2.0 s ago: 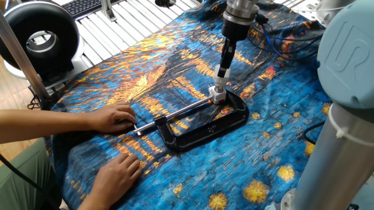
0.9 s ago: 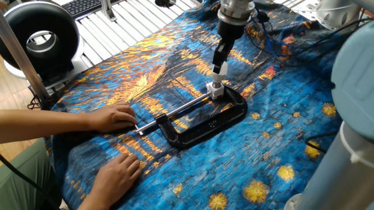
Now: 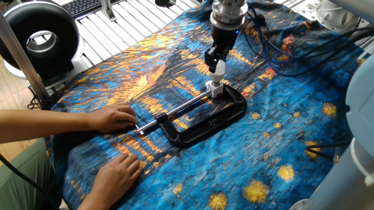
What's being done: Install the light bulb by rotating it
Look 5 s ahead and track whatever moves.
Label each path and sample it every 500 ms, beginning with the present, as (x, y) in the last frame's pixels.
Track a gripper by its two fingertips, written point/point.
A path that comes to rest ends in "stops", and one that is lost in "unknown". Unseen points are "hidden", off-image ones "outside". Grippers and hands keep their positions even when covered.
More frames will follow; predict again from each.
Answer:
gripper: (216, 69)/(217, 68) (214, 68)/(215, 68) (216, 69)/(217, 68) (216, 69)/(219, 67) (213, 74)/(224, 67) (217, 74)/(228, 66) (218, 74)/(228, 66) (218, 74)/(228, 65) (219, 73)/(228, 65) (216, 72)/(225, 65) (216, 70)/(225, 64)

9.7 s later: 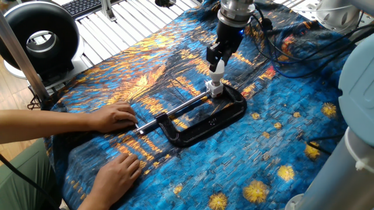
gripper: (215, 70)/(221, 67) (213, 70)/(219, 67) (214, 70)/(220, 67) (216, 71)/(222, 69) (214, 72)/(220, 70) (212, 73)/(218, 71) (212, 72)/(219, 70) (215, 72)/(221, 69) (213, 74)/(219, 72) (212, 74)/(219, 71) (211, 77)/(224, 70)

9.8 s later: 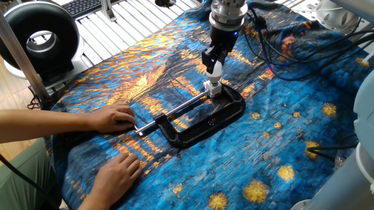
gripper: (210, 72)/(218, 66) (212, 71)/(220, 66) (215, 72)/(222, 67) (216, 74)/(223, 70) (217, 74)/(224, 70) (217, 74)/(224, 70) (214, 74)/(221, 70) (214, 73)/(221, 69) (211, 72)/(220, 67) (213, 71)/(225, 64) (212, 72)/(225, 64)

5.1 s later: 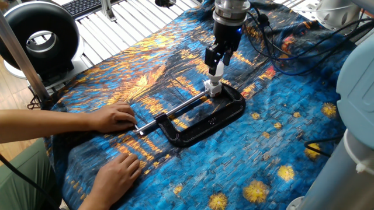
gripper: (212, 74)/(224, 65) (216, 75)/(222, 63) (220, 74)/(221, 61) (223, 74)/(219, 58) (222, 75)/(215, 58) (222, 76)/(214, 60) (222, 77)/(213, 61) (223, 78)/(214, 63) (223, 79)/(213, 64) stops

